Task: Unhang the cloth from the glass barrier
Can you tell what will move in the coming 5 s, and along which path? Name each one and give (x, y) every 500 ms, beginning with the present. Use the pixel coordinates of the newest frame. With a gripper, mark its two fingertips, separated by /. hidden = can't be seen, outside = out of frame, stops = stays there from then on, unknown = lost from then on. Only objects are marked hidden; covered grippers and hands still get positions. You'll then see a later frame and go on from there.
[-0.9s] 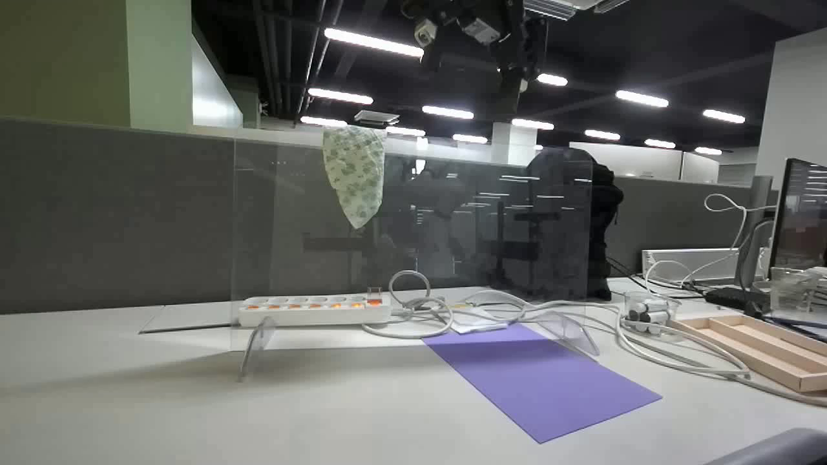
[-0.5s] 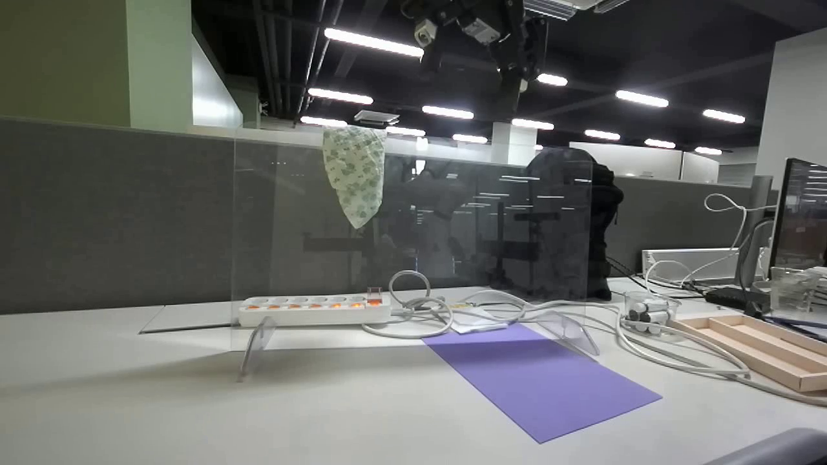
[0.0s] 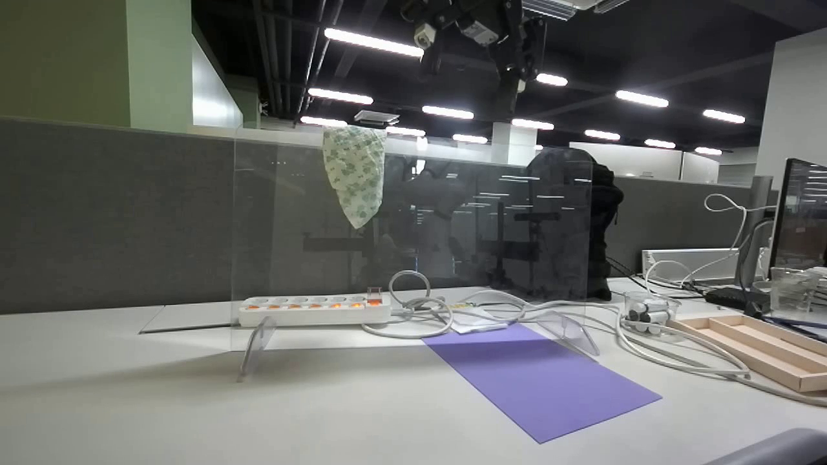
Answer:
green patterned cloth: (354, 171) (354, 171) (354, 171) (354, 171) (354, 171) (354, 171) (354, 171) (353, 171) (352, 171) (349, 173) (358, 190)
black robot gripper: (425, 83)/(509, 108) (420, 92)/(495, 108) (414, 101)/(481, 108) (398, 108)/(466, 115) (395, 111)/(461, 118) (375, 126)/(430, 135) (359, 139)/(403, 147) (357, 147)/(385, 152) (358, 156)/(370, 157) (352, 177)/(359, 180) (362, 214)/(368, 216)

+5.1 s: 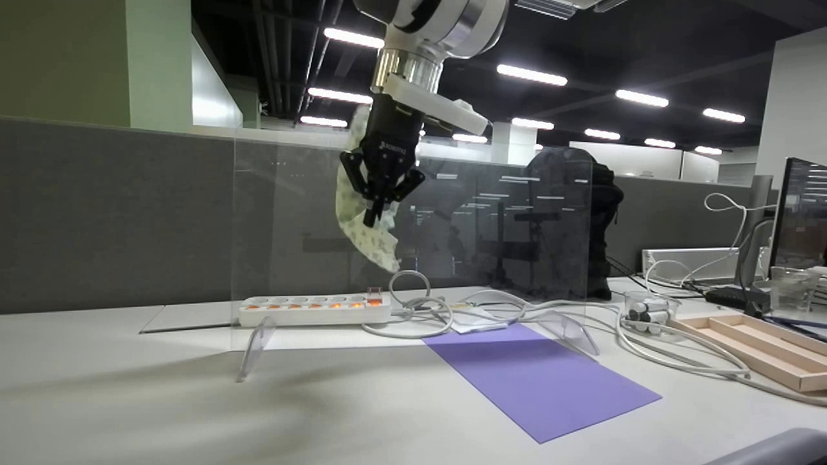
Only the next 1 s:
green patterned cloth: (366, 198) (394, 363) (395, 395)
black robot gripper: (368, 225)/(375, 226) (392, 263)/(400, 263) (392, 270)/(412, 273)

